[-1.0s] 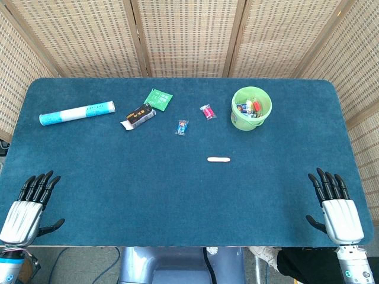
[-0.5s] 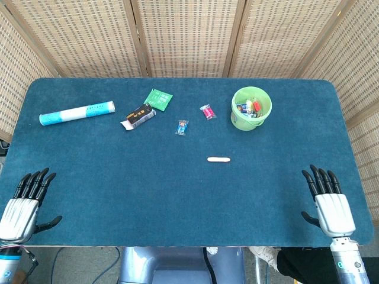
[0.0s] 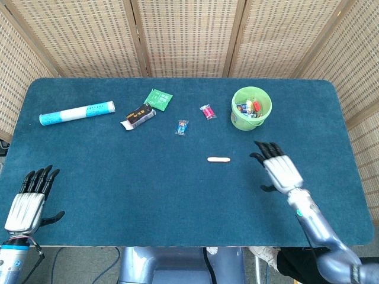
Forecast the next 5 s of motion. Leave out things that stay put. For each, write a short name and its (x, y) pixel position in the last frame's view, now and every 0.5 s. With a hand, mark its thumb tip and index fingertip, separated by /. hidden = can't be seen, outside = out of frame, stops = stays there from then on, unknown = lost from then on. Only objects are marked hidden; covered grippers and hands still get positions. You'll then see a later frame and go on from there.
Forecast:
pale pink putty stick: (219, 160) (219, 160) (219, 160) (219, 160) (219, 162) (211, 165) (186, 163) (152, 172) (154, 173) (155, 175) (157, 175)
left robot hand: (64, 212)/(59, 170) (63, 208)/(57, 167) (62, 208)/(56, 166) (62, 209)/(56, 167) (62, 209)/(56, 167) (64, 208)/(59, 166) (74, 189)/(79, 149) (109, 175)/(126, 144) (123, 182)/(138, 160) (137, 183)/(145, 169) (147, 180)/(154, 170)
right robot hand: (261, 187)/(250, 156) (227, 164)/(224, 150) (224, 164)/(220, 153) (223, 163)/(221, 156) (224, 164)/(223, 158) (216, 168)/(215, 162) (191, 166)/(190, 159) (158, 173)/(157, 167) (159, 175)/(158, 169) (160, 177)/(159, 171) (162, 177)/(161, 171)

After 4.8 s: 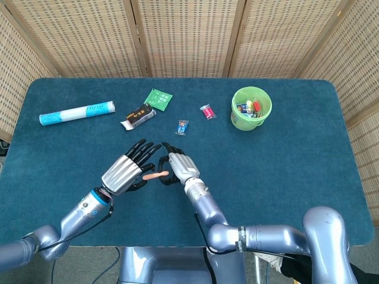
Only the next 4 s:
pale pink putty stick: (156, 175) (158, 174) (160, 174) (162, 174) (163, 171) (165, 164) (161, 156) (136, 150) (71, 143)
left robot hand: (146, 181)/(153, 170) (149, 179)/(155, 169) (152, 178)/(157, 170) (153, 178)/(158, 172) (150, 174)/(154, 168) (139, 166)/(142, 160) (111, 154)/(113, 149) (73, 145)/(75, 139) (55, 141)/(58, 136)
right robot hand: (161, 177)/(160, 172) (163, 176)/(162, 170) (165, 176)/(164, 170) (166, 175)/(165, 170) (171, 173)/(170, 167) (182, 168)/(182, 162) (203, 163)/(202, 157) (224, 161)/(224, 155) (235, 162)/(235, 156)

